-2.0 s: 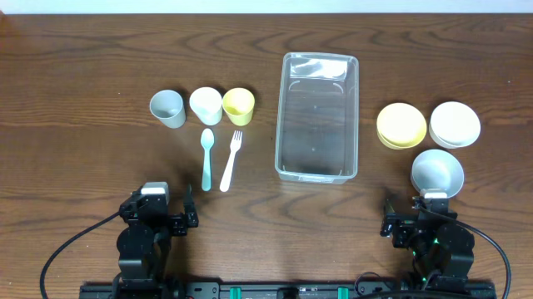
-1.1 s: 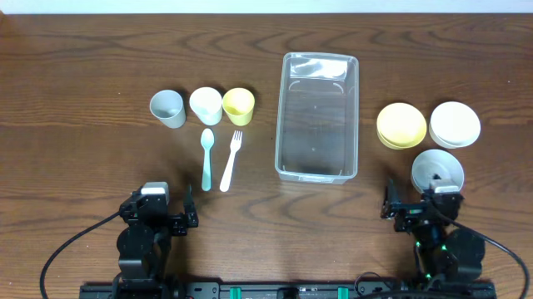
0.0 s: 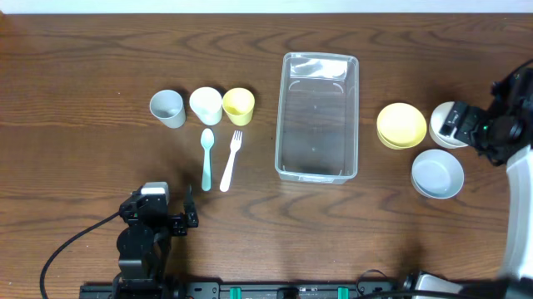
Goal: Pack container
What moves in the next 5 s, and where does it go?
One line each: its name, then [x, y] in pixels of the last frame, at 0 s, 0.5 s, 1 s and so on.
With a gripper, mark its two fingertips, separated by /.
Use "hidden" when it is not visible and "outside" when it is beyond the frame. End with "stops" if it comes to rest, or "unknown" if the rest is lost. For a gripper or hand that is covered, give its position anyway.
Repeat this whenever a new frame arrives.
grey bowl: [437, 174] [437, 174] [435, 179] [425, 133] [336, 86] [311, 96] stops
white bowl: [455, 125] [455, 125] [455, 125] [455, 125] hidden [455, 125] [455, 125] [455, 125] [455, 125] [459, 119] [459, 93]
yellow bowl: [401, 125] [401, 125] [401, 125] [401, 125] [401, 125] [401, 125] [401, 125] [401, 125] [401, 125] [397, 125] [378, 124]
robot's right gripper: [445, 120]/[487, 141] [453, 164]/[481, 189] [450, 197]/[450, 197] [441, 151]/[441, 151] [358, 93]/[358, 93] [331, 101]/[331, 101] [331, 82]/[344, 84] [455, 78]/[473, 90] [462, 137]/[478, 152] [463, 149]/[463, 149] [492, 88]/[492, 88]

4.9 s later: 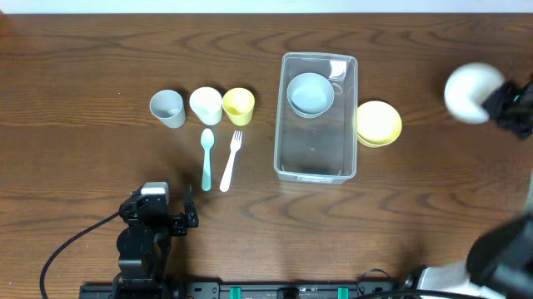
white bowl: [475, 93] [398, 93] [322, 92] [306, 93] stops
yellow bowl: [378, 124] [378, 124] [377, 124] [377, 124] [377, 124] [377, 124] [378, 124] [378, 124] [369, 107] [348, 73] [309, 81]
robot's right gripper: [490, 115]/[490, 115] [361, 52]/[361, 52] [319, 86]/[329, 88] [406, 74]/[424, 82] [389, 116]/[407, 124] [391, 130]/[391, 130] [382, 70]/[382, 70] [395, 112]/[417, 121] [392, 130]/[392, 130] [389, 73]/[389, 73] [330, 84]/[330, 84]

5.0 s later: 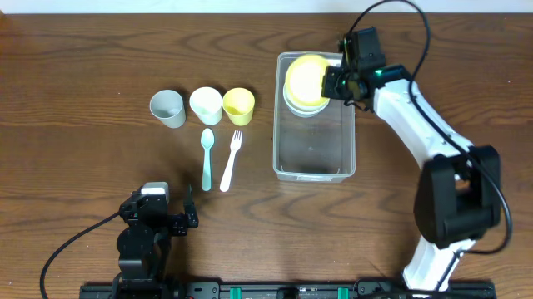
clear plastic container: [314, 117] [314, 117] [314, 117] [319, 118] [324, 118] stops
yellow bowl: [309, 81] [306, 91] [307, 91] [310, 92] [312, 93] stops
grey cup: [168, 109] [168, 109] [168, 109] [168, 109] [168, 109] [168, 109] [168, 109] [168, 109] [168, 109] [168, 109] [214, 60]
robot's left gripper: [144, 187]/[188, 187] [144, 187]/[188, 187] [144, 187]/[188, 187] [162, 177]/[203, 180] [177, 189]/[214, 192] [163, 180]/[202, 176] [161, 131]/[202, 122] [152, 117]/[191, 104] [135, 109]/[168, 93] [153, 119]/[161, 115] [160, 48]/[161, 48]
robot's right gripper: [330, 84]/[330, 84] [325, 95]/[344, 97] [330, 117]/[348, 118] [347, 112]/[364, 115] [330, 121]/[350, 121] [332, 111]/[354, 113] [413, 92]/[448, 117] [438, 95]/[470, 125] stops

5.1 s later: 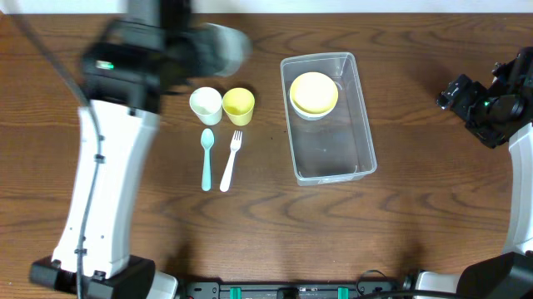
grey cup: [223, 50] [320, 109] [317, 130] stops
white cup: [207, 105] [207, 105] [207, 105] hidden hidden [217, 97] [242, 77] [294, 113] [315, 126] stops
robot's left gripper: [204, 47]/[205, 47] [309, 107]/[310, 107] [299, 125]/[312, 128] [286, 98]/[317, 105] [178, 90]/[211, 86] [196, 109]/[197, 108] [217, 74]/[218, 74] [304, 112]/[305, 113] [282, 99]/[314, 111] [207, 83]/[242, 85] [224, 110]/[228, 110]

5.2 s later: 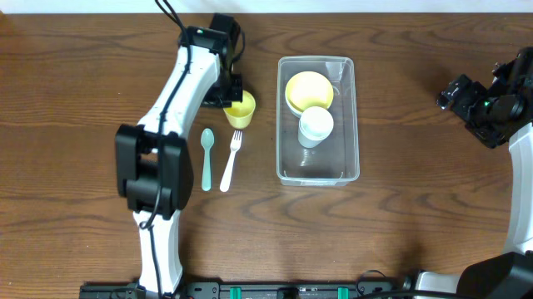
yellow cup: [239, 109] [275, 115] [310, 122] [317, 122] [319, 121] [319, 120] [319, 120] hidden hidden hidden [318, 121]
mint green spoon: [207, 159] [207, 159] [207, 159] [207, 159] [207, 159] [207, 159] [207, 159] hidden hidden [315, 164] [314, 164]
robot's left gripper: [223, 106]/[224, 106] [270, 74]/[271, 74] [304, 112]/[306, 113] [248, 96]/[290, 113] [179, 129]/[219, 130] [189, 159]/[214, 160] [203, 165]/[205, 165] [232, 99]/[234, 100] [327, 145]/[328, 146] [306, 121]/[320, 162] [184, 107]/[229, 118]

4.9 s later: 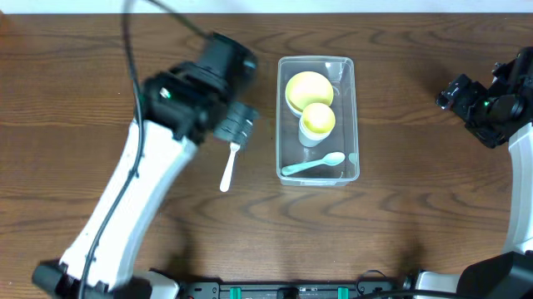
white fork: [231, 160] [231, 160] [231, 160] [259, 162] [288, 163] [316, 164] [315, 163] stops
robot's left gripper: [197, 100]/[242, 121] [200, 153]/[236, 158] [224, 162]/[237, 164] [228, 146]/[230, 146] [319, 132]/[320, 133] [316, 139]/[321, 177] [301, 109]/[325, 155] [218, 109]/[258, 155] [135, 118]/[193, 138] [142, 179]/[189, 189] [154, 194]/[197, 202]

